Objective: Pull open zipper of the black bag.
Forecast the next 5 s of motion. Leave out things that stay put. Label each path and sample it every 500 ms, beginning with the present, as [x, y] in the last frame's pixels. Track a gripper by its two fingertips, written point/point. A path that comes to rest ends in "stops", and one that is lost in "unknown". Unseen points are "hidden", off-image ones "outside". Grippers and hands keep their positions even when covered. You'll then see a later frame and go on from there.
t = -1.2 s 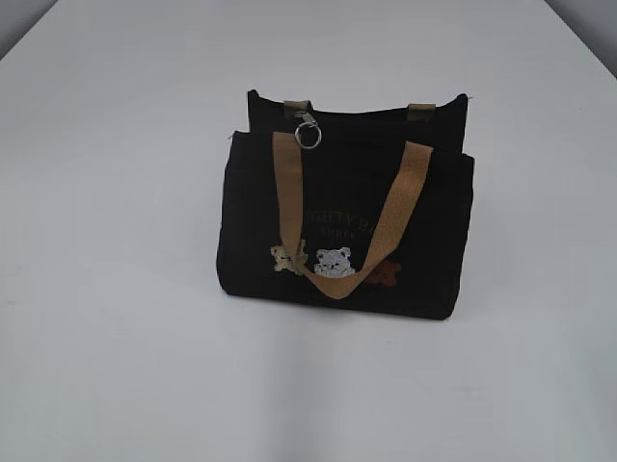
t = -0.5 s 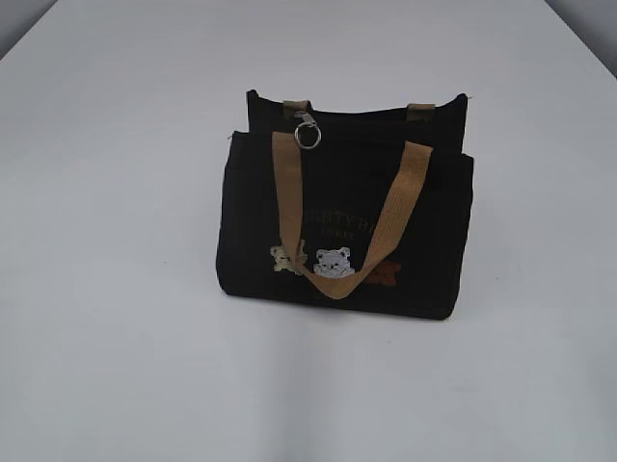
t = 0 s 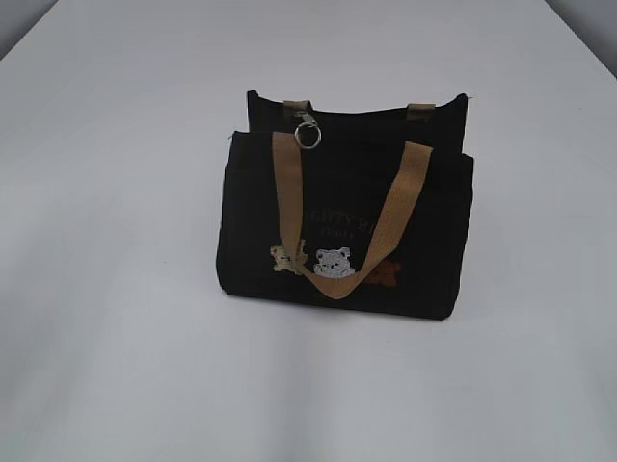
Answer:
black tote bag with tan straps: [345, 208] [345, 208] [332, 211] [316, 215] [303, 218] stops
robot's left gripper: outside [202, 132]/[220, 156] [265, 169]/[271, 175] [225, 193]/[229, 195] [221, 193]/[224, 196] [219, 193]/[223, 196] [220, 193]/[224, 196] [201, 211]/[230, 225] [59, 230]/[97, 234] outside outside
robot's right gripper: outside outside outside [422, 132]/[447, 118] [248, 126]/[276, 124] [257, 140]/[259, 140] [379, 122]/[379, 122] [379, 151]/[410, 156] [587, 149]/outside outside outside

